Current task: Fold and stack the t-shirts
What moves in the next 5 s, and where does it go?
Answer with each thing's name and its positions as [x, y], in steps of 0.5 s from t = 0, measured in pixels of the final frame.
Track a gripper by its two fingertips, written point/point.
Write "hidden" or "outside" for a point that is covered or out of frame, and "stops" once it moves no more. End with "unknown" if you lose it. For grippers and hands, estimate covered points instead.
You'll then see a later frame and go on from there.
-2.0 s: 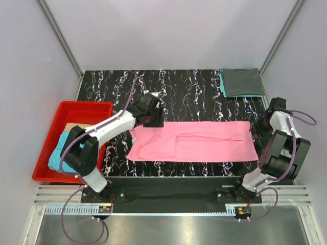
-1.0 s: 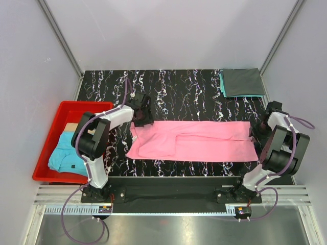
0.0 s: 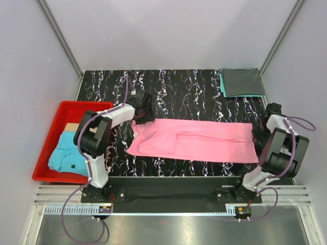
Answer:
robot's left gripper: [144, 123]/[152, 121] [143, 124]/[153, 122] [139, 133]/[148, 132] [133, 140]/[143, 138] [133, 134]/[142, 131] [137, 125]/[144, 123] [138, 121]/[139, 121] [137, 123]/[138, 122] [140, 113]/[142, 113] [140, 105]/[146, 103] [131, 133]/[138, 131]
robot's right gripper: [254, 141]/[254, 141] [256, 138]/[258, 140] [217, 118]/[217, 118] [188, 131]/[188, 131] [188, 133]/[188, 133] [190, 138]/[190, 138] [182, 134]/[185, 135] [173, 131]/[173, 131] [175, 133]/[176, 133] [170, 135]/[173, 136] [169, 140]/[173, 141]

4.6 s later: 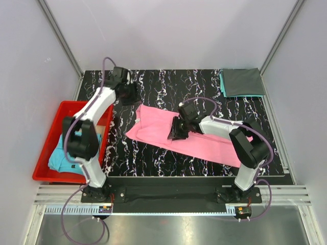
robot's left gripper: [134, 104]/[142, 102] [132, 138]/[139, 136] [134, 136]/[141, 134] [136, 134]/[143, 132] [138, 133]/[145, 131] [138, 136]/[145, 134] [139, 135]/[146, 133] [141, 138]/[147, 135] [135, 137]/[142, 134] [135, 139]/[142, 137] [139, 138]/[146, 136]

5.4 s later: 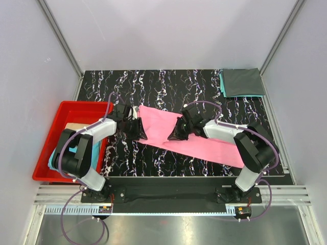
robot's left gripper: [142, 139]/[147, 138] [141, 142]/[148, 140] [141, 139]/[141, 139] [138, 143]/[141, 142] [137, 141]/[142, 139] [139, 147]/[143, 145] [141, 145]/[142, 144] [142, 135]/[142, 135] [141, 126]/[143, 124] [142, 120]/[146, 117] [145, 131]/[147, 130]
robot's right gripper: [169, 139]/[169, 139] [169, 138]/[169, 138] [172, 138]/[172, 138] [174, 141]/[174, 141] [173, 137]/[173, 137] [173, 137]/[173, 137] [173, 137]/[173, 137] [175, 133]/[175, 133] [175, 127]/[176, 127] [177, 119]/[178, 119] [172, 127]/[172, 127]

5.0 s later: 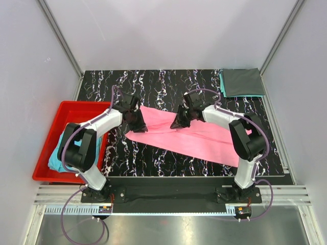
pink t-shirt: [191, 137] [191, 137] [191, 136] [191, 135] [192, 132] [192, 128] [191, 125] [179, 122] [173, 121] stops
robot's left gripper: [145, 131]/[147, 130] [141, 134]/[144, 133] [145, 124]/[148, 123] [147, 121]/[150, 120] [151, 94]/[156, 91] [184, 114]/[186, 113] [179, 129]/[181, 129] [150, 113]/[153, 112] [155, 128]/[159, 127] [146, 128]/[150, 126] [152, 107]/[154, 106]
robot's right gripper: [172, 127]/[172, 127] [173, 129]/[173, 129] [173, 126]/[173, 126] [177, 129]/[178, 129] [182, 104]/[183, 105] [197, 104]/[199, 105] [200, 107]/[201, 108] [197, 122]/[197, 122] [200, 146]/[200, 146] [202, 153]/[202, 153] [199, 147]/[199, 147]

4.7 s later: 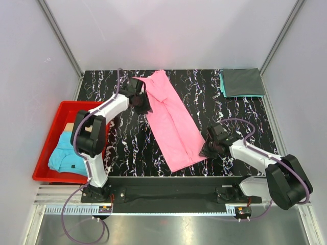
pink t-shirt: [172, 122] [172, 121] [171, 119] [170, 121] [168, 122] [167, 124] [165, 124] stops
robot's left gripper: [148, 113]/[152, 112] [150, 108]/[151, 108] [148, 103]/[148, 102] [154, 116]/[156, 116] [158, 152]/[160, 152] [159, 161]/[159, 161] [157, 168]/[157, 168] [147, 170]/[149, 169] [144, 173]/[151, 172] [144, 176]/[149, 175] [142, 174]/[148, 172]
robot's right gripper: [200, 154]/[200, 154] [198, 144]/[198, 144] [197, 140]/[197, 140] [203, 151]/[203, 151] [196, 160]/[196, 160] [194, 158]/[194, 158] [195, 157]/[195, 157] [188, 163]/[188, 163] [189, 167]/[189, 167] [190, 166]/[193, 166] [191, 167]/[193, 168]

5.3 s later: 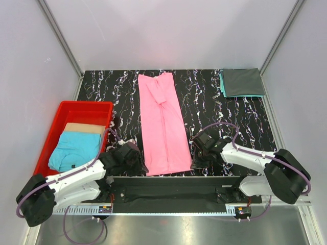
pink t-shirt: [163, 125] [163, 125] [163, 125] [163, 125] [164, 125] [164, 130] [163, 122] [162, 113] [162, 110] stops
robot's left gripper: [143, 173]/[148, 171] [147, 172]/[147, 172] [142, 173]/[146, 172] [143, 173]/[148, 172] [147, 173]/[147, 173] [153, 177]/[153, 177] [149, 157]/[149, 157] [143, 123]/[143, 123] [141, 111]/[141, 111] [138, 107]/[140, 105] [145, 111]/[147, 110]
robot's right gripper: [192, 167]/[192, 167] [192, 167]/[192, 167] [192, 167]/[192, 167] [192, 167]/[192, 167] [193, 167]/[193, 167] [193, 171]/[193, 171] [186, 150]/[186, 150] [181, 114]/[181, 114] [179, 102]/[179, 102] [175, 96]/[178, 96] [179, 105]/[179, 105]

